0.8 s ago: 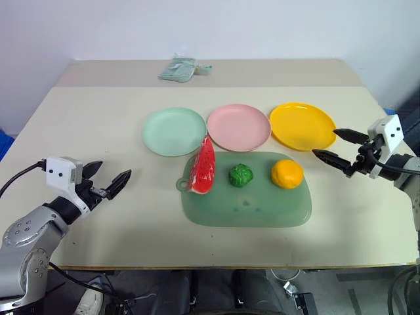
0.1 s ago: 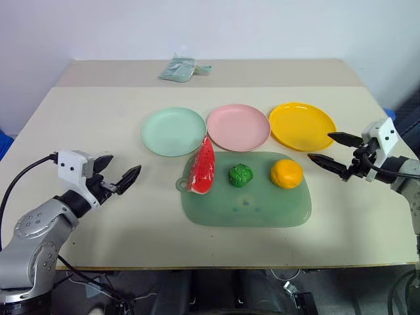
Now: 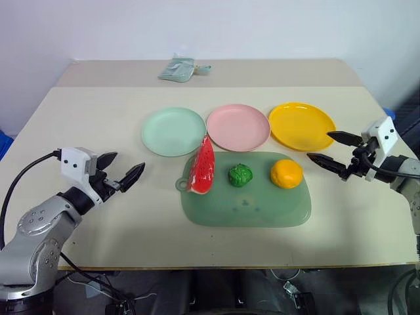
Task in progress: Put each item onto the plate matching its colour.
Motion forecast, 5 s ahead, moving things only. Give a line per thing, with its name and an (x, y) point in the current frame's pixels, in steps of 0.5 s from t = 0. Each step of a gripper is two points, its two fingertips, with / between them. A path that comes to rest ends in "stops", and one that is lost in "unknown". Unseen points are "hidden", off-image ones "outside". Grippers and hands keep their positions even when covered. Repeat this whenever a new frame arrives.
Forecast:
red watermelon slice: (203, 168) (203, 168) (203, 168) (206, 140) (217, 113) (229, 122) (239, 125) (242, 125) stops
small green cabbage: (241, 175) (241, 175) (241, 175) (243, 176) (244, 176) (242, 175) (245, 176) (253, 177) (256, 181) stops
yellow-orange citrus fruit: (287, 174) (287, 174) (287, 174) (290, 175) (290, 175) (288, 174) (292, 175) stops
left gripper: (117, 152)/(145, 163) (161, 141)/(184, 157) (189, 149)/(208, 161) (198, 135)/(211, 140) (205, 100)/(219, 105) (214, 83)/(237, 91) (228, 125)/(243, 146) (242, 166)/(247, 185) (228, 153)/(235, 164) (229, 152)/(239, 166) (250, 171)/(260, 194)
right gripper: (327, 133)/(306, 154) (303, 133)/(285, 160) (278, 148)/(265, 180) (278, 153)/(265, 185) (301, 145)/(283, 172) (316, 145)/(296, 172) (327, 153)/(306, 177) (330, 161)/(309, 185) (326, 168)/(307, 192) (322, 168)/(303, 193) (319, 164)/(298, 188)

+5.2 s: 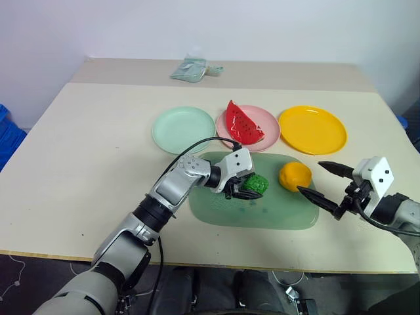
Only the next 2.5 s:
small green cabbage: (255, 185) (186, 124) (181, 129) (181, 131) (179, 131) (177, 131)
yellow-orange citrus fruit: (295, 177) (295, 177) (295, 177) (294, 175) (297, 165) (311, 128)
left gripper: (257, 177)/(263, 196) (183, 119)/(197, 127) (181, 121)/(196, 126) (172, 126)/(191, 144) (210, 162)/(223, 191) (214, 163)/(229, 192)
right gripper: (318, 162)/(297, 186) (314, 154)/(293, 178) (309, 156)/(289, 178) (306, 161)/(286, 181) (306, 156)/(287, 171) (317, 121)/(299, 132)

